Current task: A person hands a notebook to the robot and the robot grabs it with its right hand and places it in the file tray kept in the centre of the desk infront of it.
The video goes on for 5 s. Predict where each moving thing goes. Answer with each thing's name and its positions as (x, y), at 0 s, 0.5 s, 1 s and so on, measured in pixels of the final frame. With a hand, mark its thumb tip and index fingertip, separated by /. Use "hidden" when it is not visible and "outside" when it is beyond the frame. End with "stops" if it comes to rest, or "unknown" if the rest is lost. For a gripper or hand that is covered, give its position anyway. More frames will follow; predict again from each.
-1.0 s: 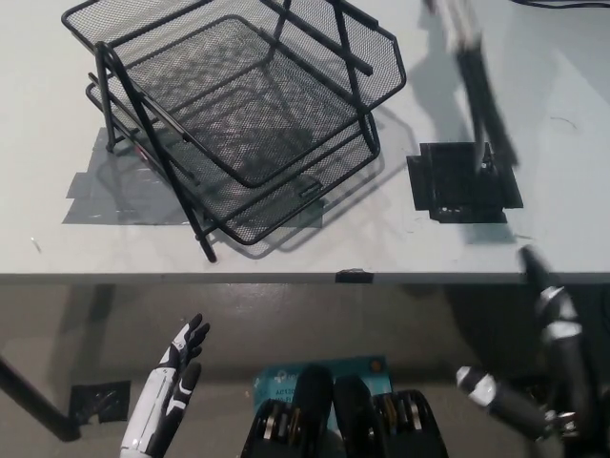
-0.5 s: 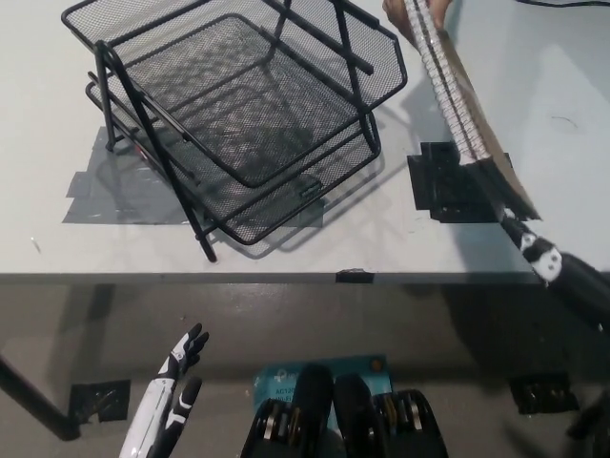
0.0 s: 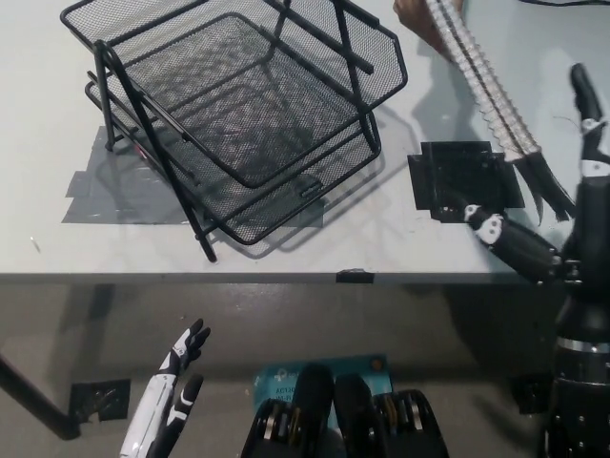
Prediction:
brown spiral notebook: (496, 100) (463, 100) (445, 80) (436, 81) (457, 73) (588, 38) (518, 33) (357, 91) (327, 90) (303, 72) (274, 29)
black mesh file tray: (236, 107) (232, 107) (229, 107) (229, 107) (234, 106) (234, 106) (234, 106) (229, 102) stops
left robot hand: (198, 376)/(208, 329) (198, 373)/(209, 326) (198, 369)/(209, 323) (198, 366)/(209, 319) (198, 365)/(209, 320) (198, 366)/(209, 320) (198, 364)/(209, 318) (201, 366)/(212, 320) (202, 367)/(213, 319) (206, 366)/(216, 320) (210, 368)/(221, 322)
right robot hand: (451, 198)/(578, 66) (428, 181)/(525, 40) (422, 126)/(513, 4) (429, 118)/(461, 103) (458, 109)/(491, 98) (563, 14)/(600, 5) (507, 63)/(512, 11) (391, 114)/(392, 98) (359, 119)/(359, 113) (335, 96)/(335, 88) (311, 51)/(311, 32)

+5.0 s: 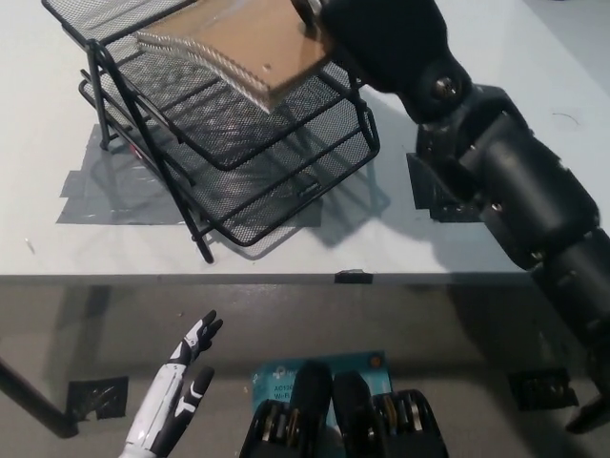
brown spiral notebook: (274, 29) (278, 49) (272, 56) (240, 27) (230, 39) (222, 54) (234, 61) (252, 67) (263, 72) (269, 76) (268, 78)
black mesh file tray: (225, 99) (223, 99) (227, 99) (221, 100) (220, 100) (220, 100) (228, 102) (233, 104) (237, 106) stops
left robot hand: (210, 368)/(221, 322) (212, 365)/(222, 319) (213, 364)/(223, 317) (213, 359)/(224, 312) (214, 356)/(225, 309) (216, 354)/(226, 308) (218, 355)/(226, 310) (218, 356)/(226, 314) (218, 357)/(225, 319) stops
right robot hand: (311, 51)/(311, 32) (315, 81)/(314, 65) (310, 95)/(311, 78) (263, 62)/(257, 32) (255, 80)/(252, 57) (246, 94)/(234, 60) (268, 103)/(242, 14) (325, 104)/(328, 2) (353, 106)/(350, 3) (375, 118)/(388, 34) (442, 143)/(446, 73)

